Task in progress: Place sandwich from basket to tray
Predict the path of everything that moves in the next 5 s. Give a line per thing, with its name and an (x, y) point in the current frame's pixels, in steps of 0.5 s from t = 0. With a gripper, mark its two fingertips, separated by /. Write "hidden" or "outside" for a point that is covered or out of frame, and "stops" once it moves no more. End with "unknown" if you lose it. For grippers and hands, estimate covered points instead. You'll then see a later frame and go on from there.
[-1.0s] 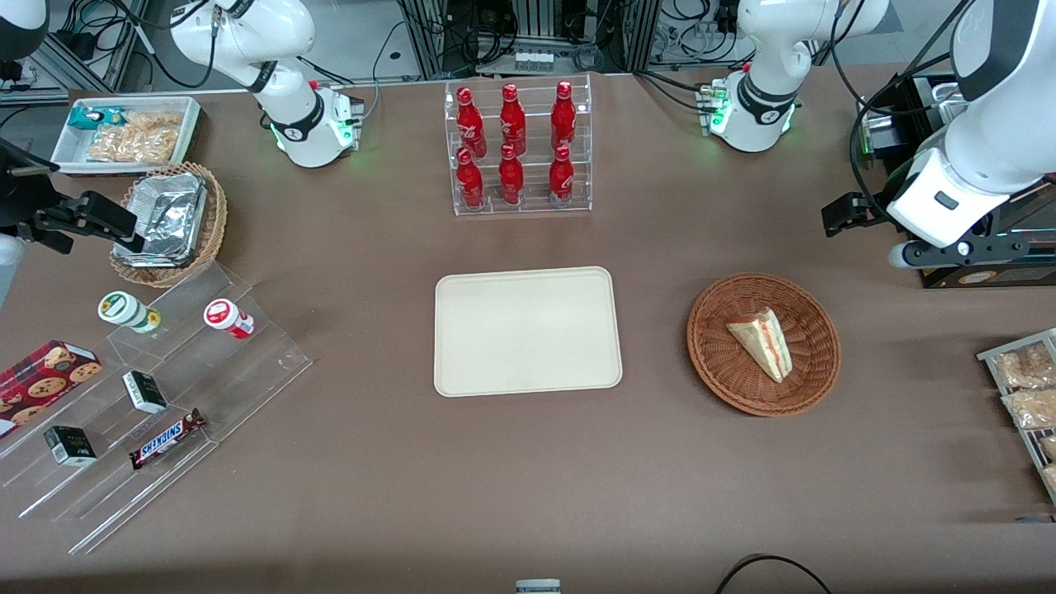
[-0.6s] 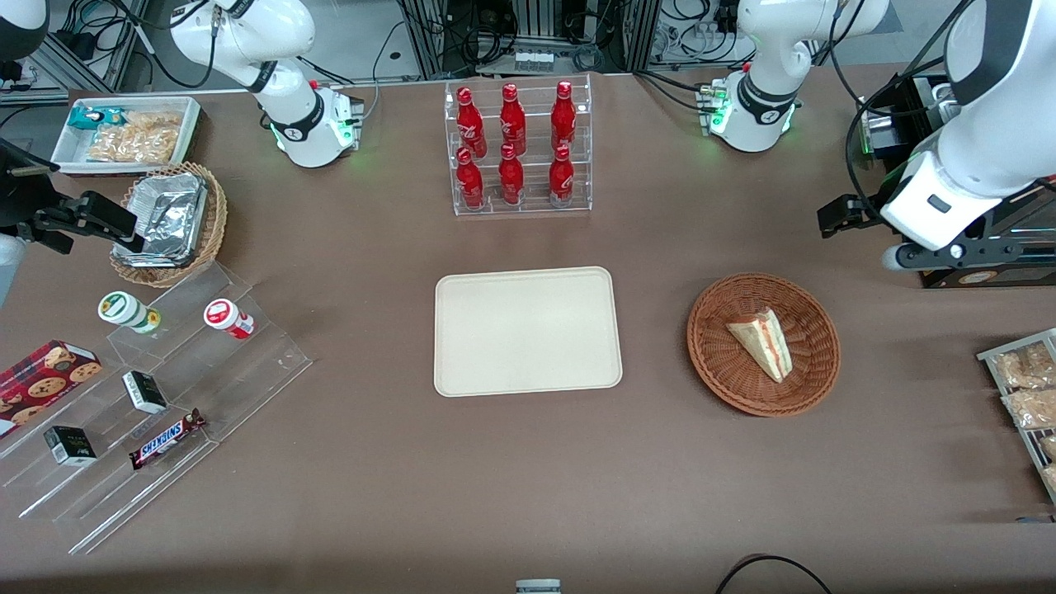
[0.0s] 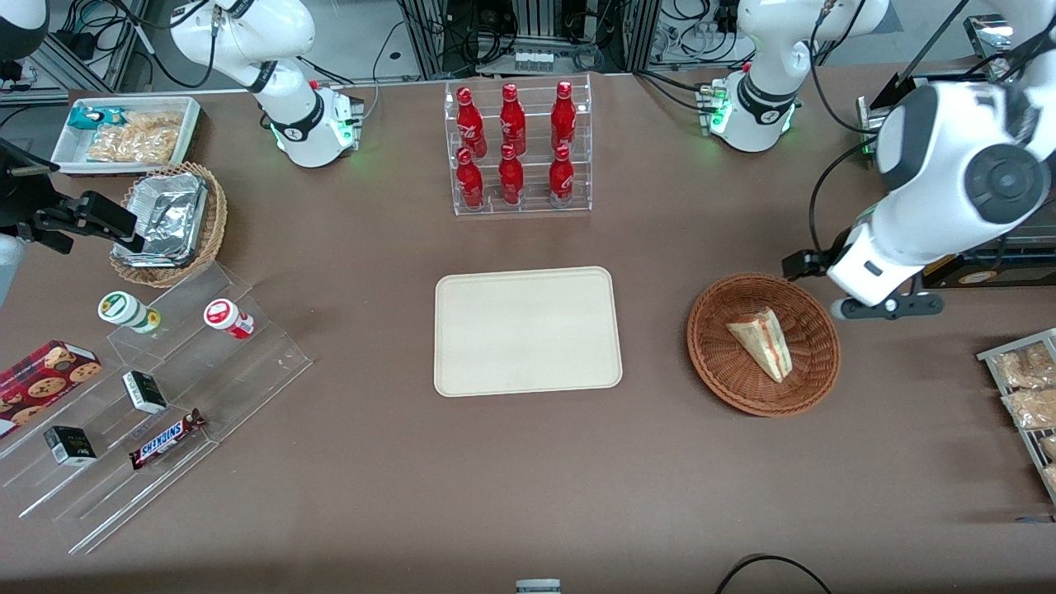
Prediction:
triangular sandwich: (762, 343) (762, 343) (762, 343) (762, 343) (760, 341) (758, 339) (723, 336) (644, 338) (575, 340) (541, 337) (524, 330)
gripper: (792, 275)/(848, 271) (768, 299)/(817, 292) (758, 317)/(798, 297) (751, 334)/(782, 306) (744, 339)/(771, 315) (755, 332)/(762, 327) (723, 316)/(732, 313) (638, 309)/(645, 308) (570, 319)/(577, 317) (533, 319)/(540, 317) (518, 311)/(525, 310)

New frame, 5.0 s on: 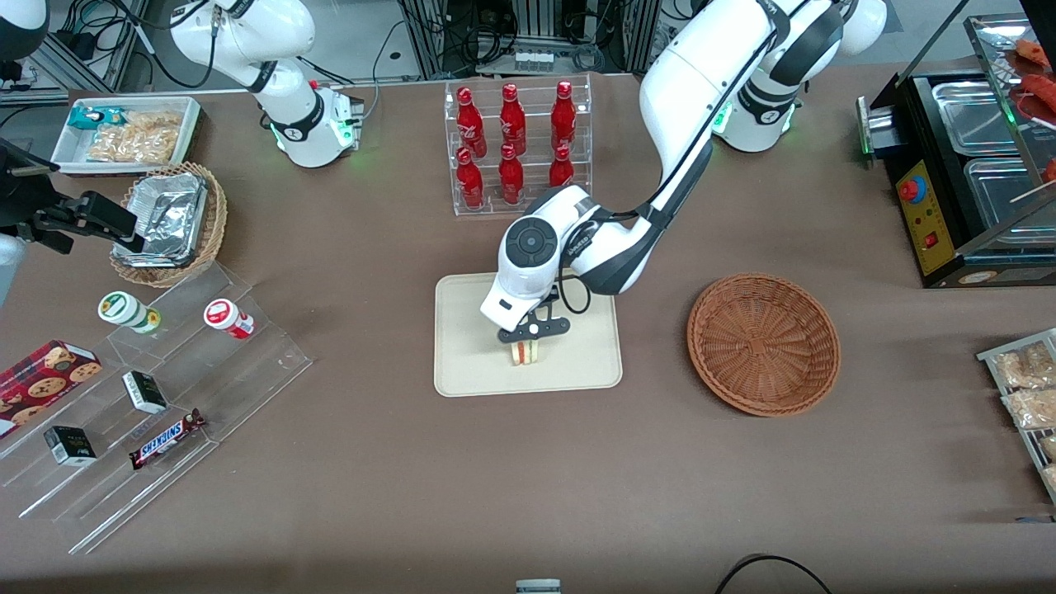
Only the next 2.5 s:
gripper: (518, 311)/(525, 310) (512, 311)/(530, 307) (503, 308)/(549, 299) (574, 310)/(622, 293) (655, 308)/(706, 292) (741, 276)/(798, 268)

